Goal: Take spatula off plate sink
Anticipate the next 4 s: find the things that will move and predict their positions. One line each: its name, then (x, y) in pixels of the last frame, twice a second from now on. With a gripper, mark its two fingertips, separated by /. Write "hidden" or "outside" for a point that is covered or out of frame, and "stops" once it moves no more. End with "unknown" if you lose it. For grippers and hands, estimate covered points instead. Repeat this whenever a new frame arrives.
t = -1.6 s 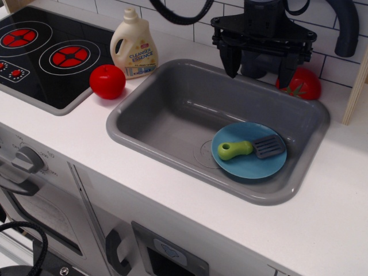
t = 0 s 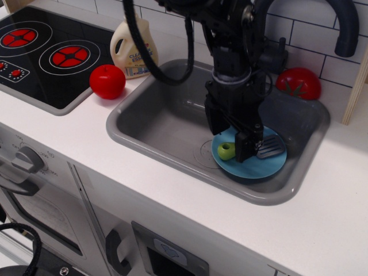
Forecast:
green-handled gray spatula: (252, 148) (249, 145) (247, 143) (237, 127) (219, 99) (207, 117) (195, 135) (191, 143) (191, 143)
black robot gripper: (216, 134)/(241, 162) (222, 142)/(240, 161) (228, 148)/(240, 160) (221, 133)/(233, 143) (204, 107)/(219, 115) (192, 127)/(207, 133) (179, 146)/(196, 151) (168, 150)/(198, 158) (174, 126)/(219, 129)

